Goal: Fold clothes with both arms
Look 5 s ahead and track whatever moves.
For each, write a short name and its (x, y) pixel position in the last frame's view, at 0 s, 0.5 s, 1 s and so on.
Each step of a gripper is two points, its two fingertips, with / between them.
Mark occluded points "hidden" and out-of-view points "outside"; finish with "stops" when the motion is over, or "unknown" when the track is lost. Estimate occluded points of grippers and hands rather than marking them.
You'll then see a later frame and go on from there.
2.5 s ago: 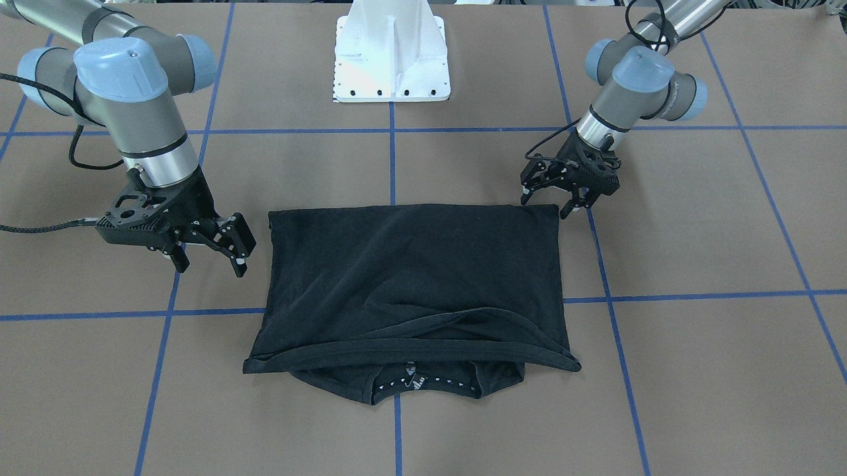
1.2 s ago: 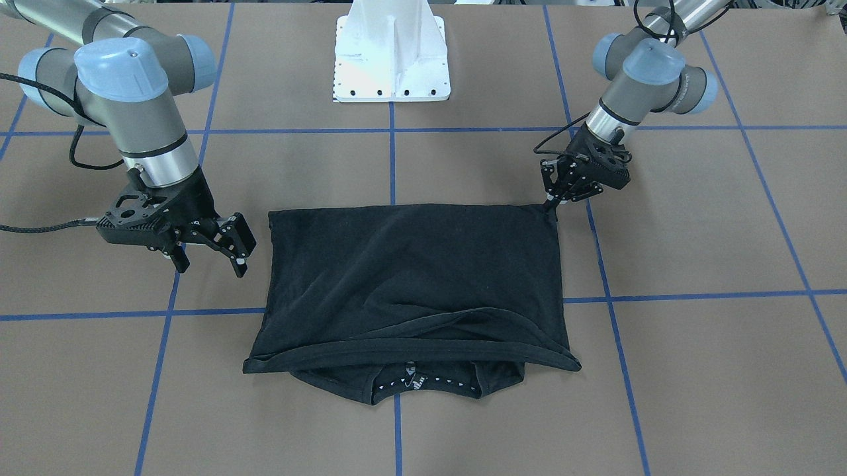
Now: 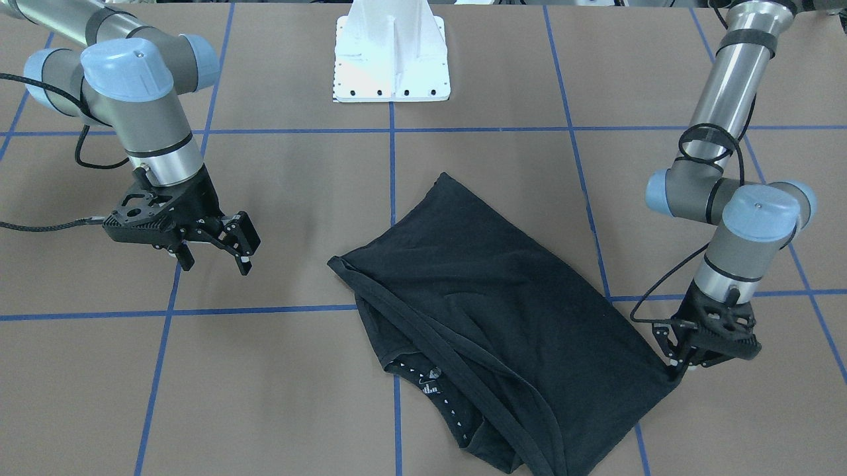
black shirt: (495, 336) (504, 337) (512, 338) (521, 338) (521, 338) (521, 338) (521, 338) (518, 337) (496, 323) (473, 310) (456, 299)
robot's left gripper: (675, 372)/(674, 372) (725, 404)/(706, 397) (772, 389)/(711, 363) (772, 379)/(712, 353) (769, 374)/(710, 349) stops
robot's right gripper: (246, 272)/(193, 268) (260, 268)/(208, 265) (329, 294)/(278, 290) (402, 332)/(353, 328) (415, 340)/(369, 337) (416, 353)/(378, 350) (409, 356)/(383, 353) (404, 355)/(403, 355) (396, 321)/(395, 321) (357, 267)/(356, 267) (363, 219)/(362, 219)

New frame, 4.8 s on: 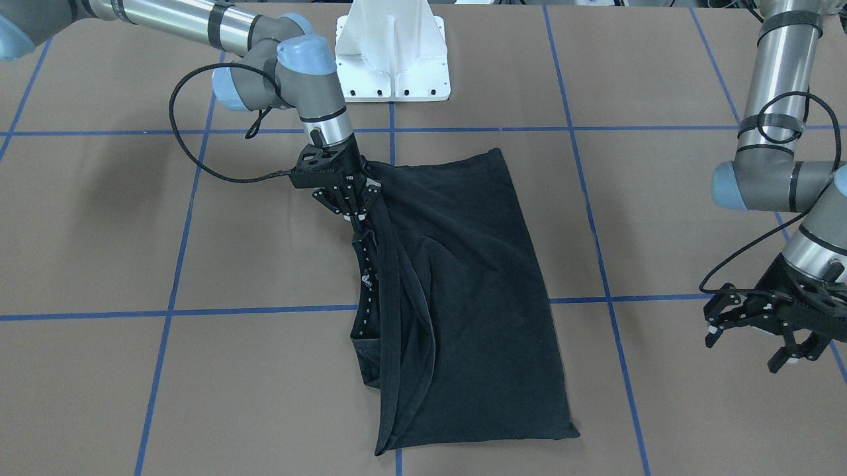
black shirt: (459, 301) (452, 295) (445, 288) stops
robot's right gripper: (360, 233)/(360, 233) (356, 215)/(355, 215) (343, 219)/(342, 219) (346, 219)/(327, 219) (387, 191)/(340, 187) (383, 187)/(340, 181) (378, 181)/(345, 181) (385, 169)/(355, 173) (386, 168)/(356, 172) (392, 169)/(367, 172) (384, 158)/(363, 161)

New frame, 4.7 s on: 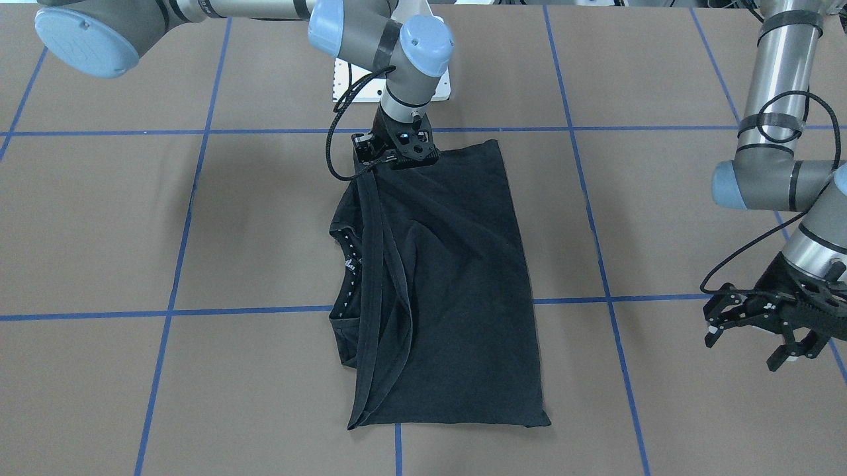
black shirt: (442, 288) (442, 288) (442, 288) (441, 288) (441, 288) (433, 282) (425, 274) (420, 270) stops
robot's left gripper: (767, 367)/(709, 345) (767, 367)/(708, 345) (767, 367)/(709, 345) (767, 367)/(709, 345) (766, 367)/(708, 345) (765, 366)/(706, 345) (762, 366)/(704, 345) (758, 366)/(700, 345) (753, 365)/(695, 344) stops
robot's right gripper: (390, 166)/(368, 169) (381, 156)/(361, 159) (372, 156)/(354, 159) (358, 156)/(358, 156) (350, 155)/(350, 155) (316, 149)/(316, 149) (325, 143)/(314, 142) (352, 176)/(305, 175) (394, 255)/(345, 255) (391, 287)/(342, 288) (384, 284)/(339, 284)

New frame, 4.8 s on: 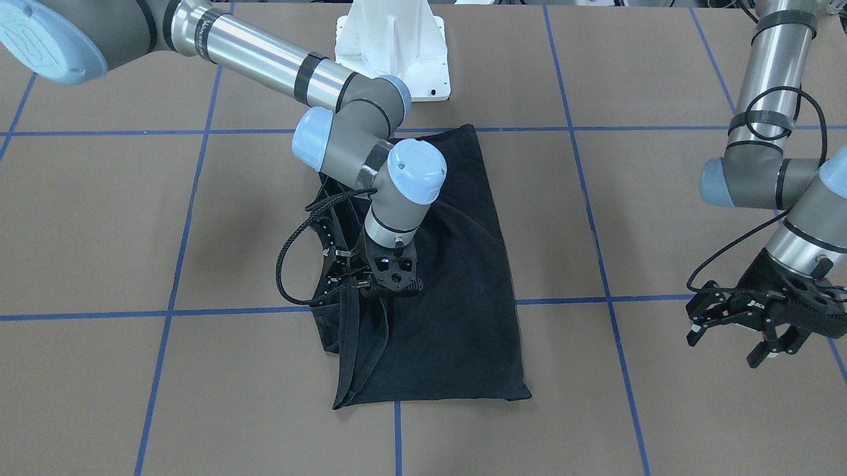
robot's left gripper: (748, 363)/(691, 343) (747, 362)/(691, 342) (747, 362)/(691, 341) (748, 362)/(691, 342) (746, 362)/(690, 341) (739, 360)/(683, 339) (650, 326)/(602, 309) (550, 256)/(512, 242) (503, 182)/(471, 170) (484, 142)/(451, 136) (486, 132)/(452, 130)
robot's right gripper: (386, 285)/(339, 285) (386, 284)/(350, 284) (381, 281)/(380, 281) (378, 282)/(378, 282) (339, 285)/(339, 285) (324, 286)/(317, 286) (342, 271)/(294, 272) (310, 216)/(256, 216) (304, 183)/(255, 184) (297, 178)/(253, 181) (297, 176)/(254, 180)

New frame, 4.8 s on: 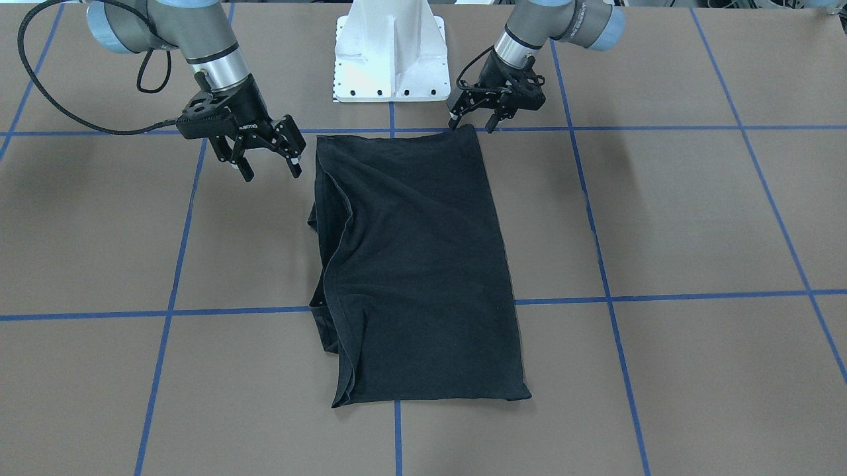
robot's left gripper: (486, 133)/(452, 129) (485, 133)/(453, 131) (480, 132)/(455, 130) (478, 133)/(457, 132) (469, 134)/(465, 134) (469, 132)/(468, 132) (479, 124)/(478, 124) stops
robot's right gripper: (297, 177)/(253, 180) (298, 176)/(254, 180) (299, 176)/(255, 180) (299, 176)/(255, 180) (299, 176)/(255, 180) (306, 172)/(263, 176) (336, 164)/(295, 167) (360, 177)/(323, 177) (358, 181)/(325, 178) stops

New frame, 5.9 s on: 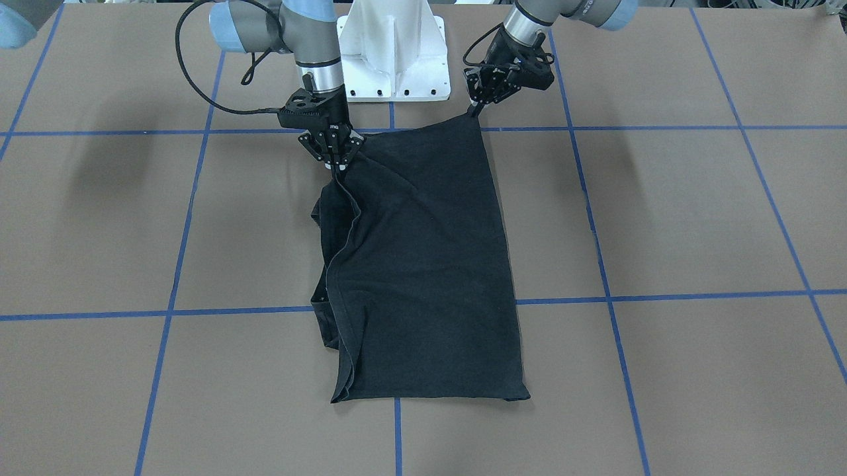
black shirt: (420, 266) (408, 250) (397, 234) (385, 219) (386, 239) (386, 261) (386, 272) (386, 281) (387, 285) stops
robot's left gripper: (472, 117)/(471, 117) (463, 90)/(462, 90) (455, 74)/(454, 74) (451, 118)/(451, 117) (461, 193)/(460, 193) (469, 253)/(468, 253) (471, 290)/(470, 290) (476, 312)/(475, 312) (477, 326)/(476, 326) (479, 333)/(469, 334) (517, 333)/(468, 328)
robot's right gripper: (340, 181)/(338, 181) (324, 145)/(322, 145) (323, 112)/(321, 112) (323, 137)/(321, 137) (326, 180)/(324, 180) (314, 217)/(312, 216) (331, 250)/(329, 249) (324, 279)/(322, 279) (322, 286)/(320, 286) (334, 295)/(311, 287) (373, 279)/(323, 266)

